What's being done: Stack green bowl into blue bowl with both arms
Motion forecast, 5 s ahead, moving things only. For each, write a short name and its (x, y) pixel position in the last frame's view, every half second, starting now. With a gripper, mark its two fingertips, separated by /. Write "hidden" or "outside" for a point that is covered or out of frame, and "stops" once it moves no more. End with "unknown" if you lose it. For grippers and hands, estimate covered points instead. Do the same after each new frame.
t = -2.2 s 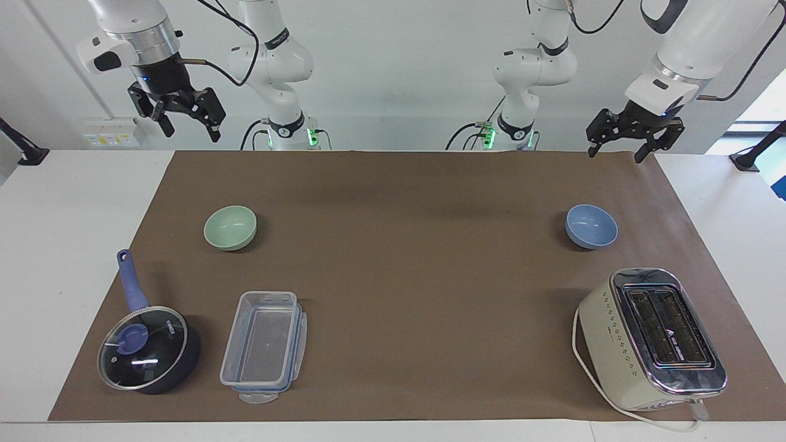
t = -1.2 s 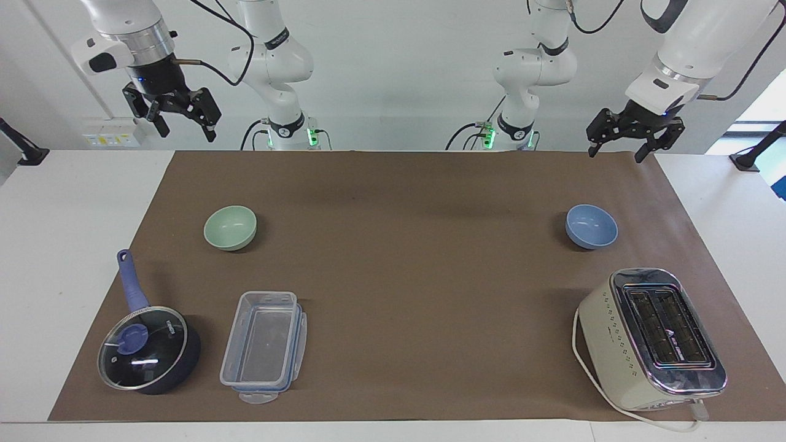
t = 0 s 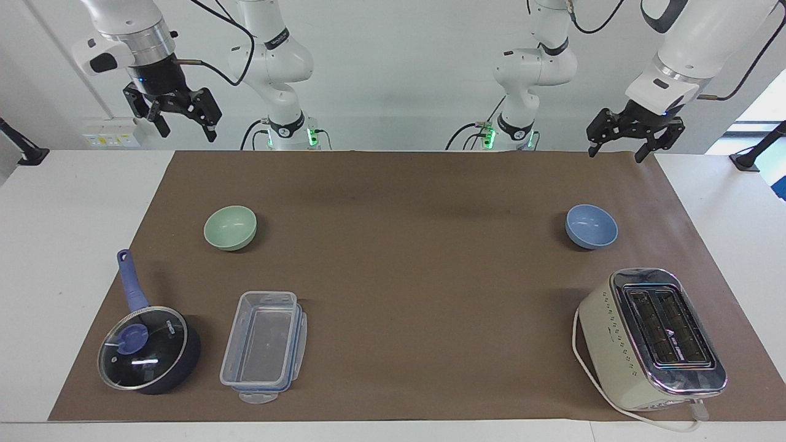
robot's left gripper: (594, 154)/(637, 159) (594, 154)/(637, 159) (594, 154)/(637, 159) (594, 154)/(637, 159) (598, 154)/(641, 159) (600, 160)/(641, 164) (601, 180)/(640, 184) (617, 203)/(652, 209) (613, 218)/(642, 224) (604, 229)/(626, 233) (599, 234)/(618, 237)

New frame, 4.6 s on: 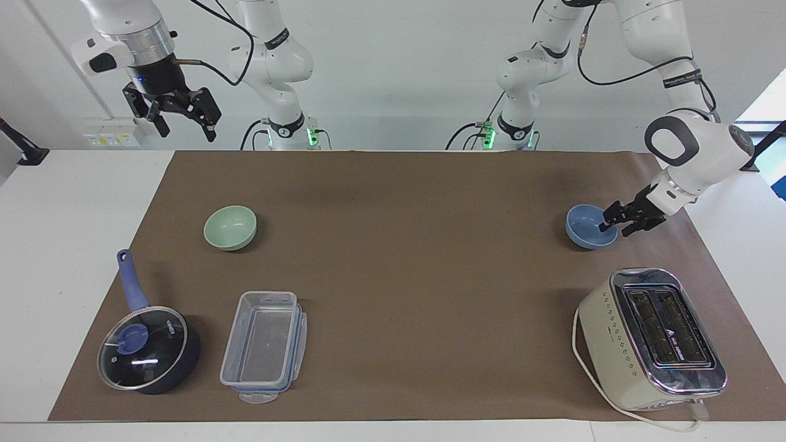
blue bowl: (592, 227) (592, 227) (591, 228) (579, 224) (563, 219) (469, 219) (414, 209) (398, 209) (397, 212) stops
robot's left gripper: (603, 231)/(624, 235) (600, 234)/(616, 237) (608, 236)/(609, 236) (604, 233)/(605, 233) (558, 229)/(559, 229) (486, 227)/(487, 227) (430, 214)/(431, 214) (417, 215)/(418, 215) (417, 218)/(418, 218) (415, 218)/(421, 219) (410, 212)/(439, 215)

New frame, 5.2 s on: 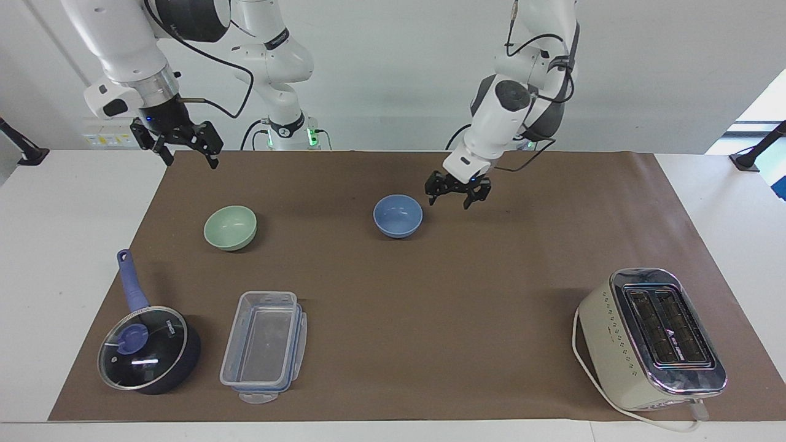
green bowl: (230, 228) (230, 228) (230, 228) (230, 228) (230, 228) (229, 230) (226, 232) (233, 214) (269, 186) (312, 182) (340, 182)
robot's left gripper: (433, 203)/(464, 207) (500, 183)/(537, 190) (565, 172)/(607, 180) (597, 167)/(642, 173) (594, 166)/(638, 173) (593, 162)/(637, 168) stops
robot's right gripper: (173, 164)/(214, 167) (181, 192)/(220, 193) (185, 220)/(220, 219) (192, 229)/(224, 227) (191, 234)/(221, 231) (201, 235)/(213, 234) (201, 232)/(202, 232) (203, 205)/(204, 205) (238, 193)/(240, 192) (291, 187)/(292, 187) (348, 189)/(349, 189)

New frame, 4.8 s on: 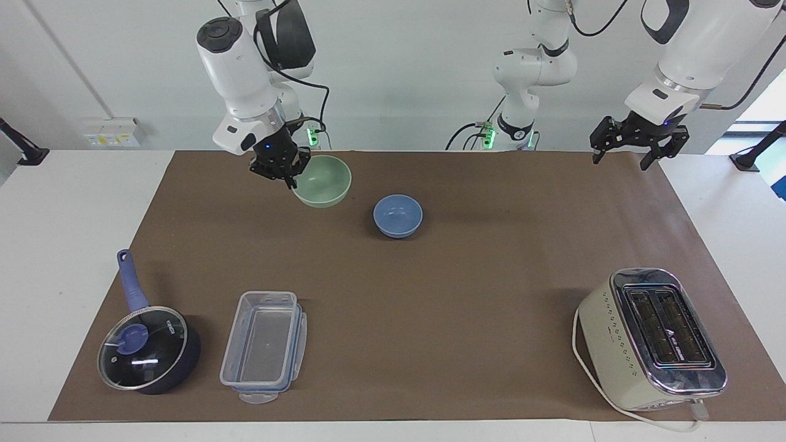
green bowl: (322, 180) (372, 185) (397, 190) (401, 195) (401, 202) (399, 206) (398, 207) stops
robot's right gripper: (326, 186)/(327, 186) (366, 192)/(368, 191) (373, 196)/(374, 195) (376, 201)/(377, 201) (376, 209)/(377, 209) (375, 212)/(376, 212) (374, 212)/(376, 212) (375, 213)/(376, 213) (372, 214)/(379, 213) (354, 212)/(384, 205) (295, 201)/(333, 199)

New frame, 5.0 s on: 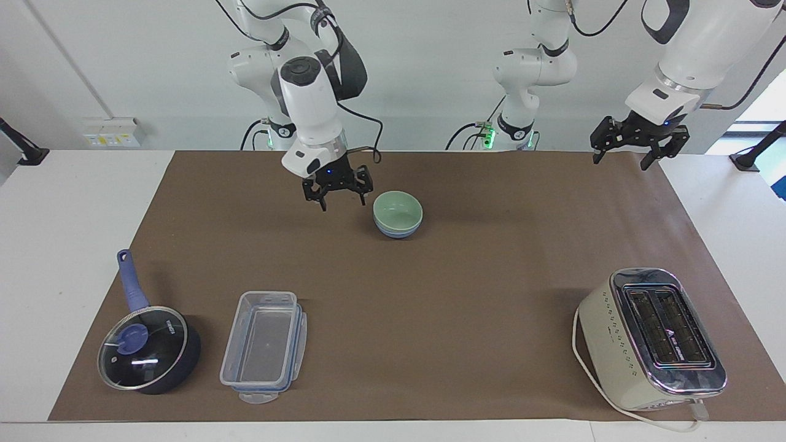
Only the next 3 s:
robot's right gripper: (291, 200)/(329, 198) (229, 173)/(267, 177) (201, 148)/(241, 154) (149, 122)/(187, 129) (166, 138)/(205, 145) (161, 138)/(202, 144) (159, 138)/(200, 144)

